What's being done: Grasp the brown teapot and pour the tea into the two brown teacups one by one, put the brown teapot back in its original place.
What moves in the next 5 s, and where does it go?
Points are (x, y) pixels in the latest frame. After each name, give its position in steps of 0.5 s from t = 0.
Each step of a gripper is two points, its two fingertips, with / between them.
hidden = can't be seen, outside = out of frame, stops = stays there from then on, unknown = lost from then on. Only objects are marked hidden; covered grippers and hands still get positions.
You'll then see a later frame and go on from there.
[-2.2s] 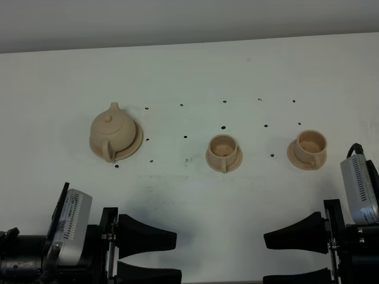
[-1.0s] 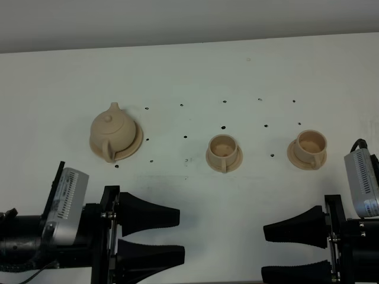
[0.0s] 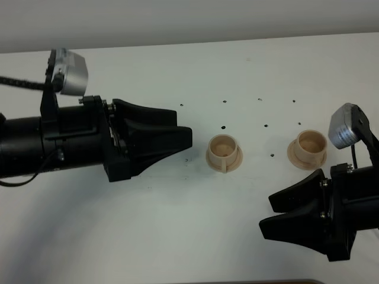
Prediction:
left gripper: (176, 118)/(192, 138) (153, 88)/(176, 102) (140, 73)/(165, 85) (140, 73)/(165, 85) (138, 74)/(164, 86) (137, 74)/(163, 87) (136, 75)/(162, 88) (136, 75)/(162, 88) (135, 75)/(161, 88) (132, 75)/(158, 89) (112, 116)/(136, 125)
right gripper: (270, 204)/(261, 230) (323, 185)/(303, 209) outside outside outside outside outside outside outside outside outside

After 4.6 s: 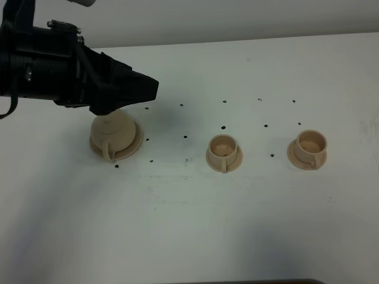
left gripper: (131, 76)/(158, 90) (108, 126)/(130, 134) (91, 142)/(122, 148) (78, 151)/(113, 156) (68, 156)/(102, 159) (70, 156)/(103, 157) (80, 154)/(110, 154) (89, 152)/(117, 152) (90, 152)/(114, 152) (92, 154)/(113, 154) (93, 156)/(113, 156)

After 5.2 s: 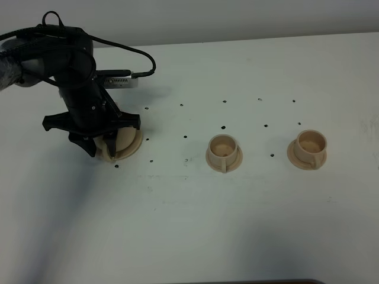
brown teapot: (113, 131) (113, 131) (114, 126) (116, 118) (118, 109) (170, 89) (227, 84) (248, 93) (259, 105) (270, 116) (276, 117)
left gripper: (93, 156)/(113, 156) (97, 155)/(113, 154) (98, 149)/(112, 149) (98, 140)/(110, 141) (98, 131)/(108, 133) (145, 112)/(152, 116) (197, 105)/(203, 109) (217, 109)/(223, 114) (228, 116)/(233, 122) (240, 123)/(243, 129) (247, 119)/(251, 125)

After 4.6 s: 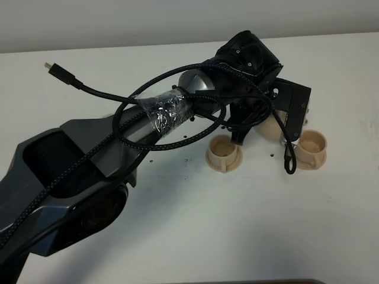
brown teapot: (273, 120) (278, 116) (282, 113) (285, 111) hidden hidden hidden hidden hidden hidden (302, 99)
left gripper: (243, 125)/(246, 131) (249, 116)/(253, 123) (256, 108)/(259, 115) (260, 103)/(263, 110) (271, 96)/(276, 102) (279, 90)/(284, 96) (283, 87)/(289, 92) (285, 85)/(291, 89) (286, 84)/(292, 88) (288, 81)/(294, 85) (290, 79)/(296, 82)

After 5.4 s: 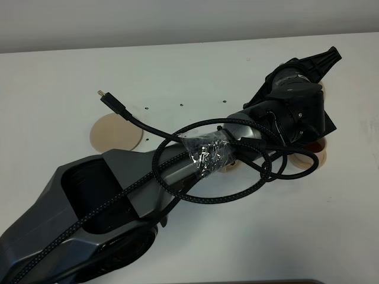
brown teapot: (303, 99) (303, 98) (304, 98) (307, 98) (307, 98) (303, 105) hidden (310, 134) (326, 138) (314, 153) (299, 167)
left gripper: (291, 78)/(297, 81) (292, 77)/(298, 80) (293, 76)/(299, 79) (296, 75)/(303, 78) (297, 76)/(304, 78) (286, 88)/(292, 92) (277, 105)/(282, 111) (278, 136)/(283, 142) (295, 153)/(301, 159) (280, 166)/(286, 172) (266, 179)/(272, 184)

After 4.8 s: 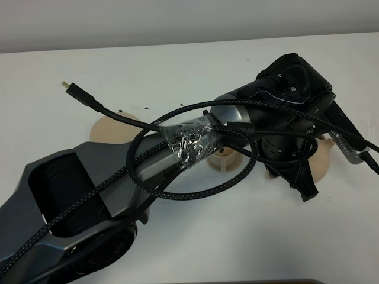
brown teapot: (304, 161) (294, 172) (299, 141) (262, 123) (193, 127) (169, 130) (180, 123) (191, 117) (195, 115) stops
left gripper: (270, 172)/(276, 177) (262, 185)/(268, 189) (266, 154)/(271, 160) (227, 137)/(233, 142) (158, 142)/(165, 146) (136, 142)/(142, 147) (148, 129)/(153, 134) (161, 115)/(165, 121) (167, 108)/(171, 114) (169, 103)/(174, 109) (171, 98)/(177, 103)

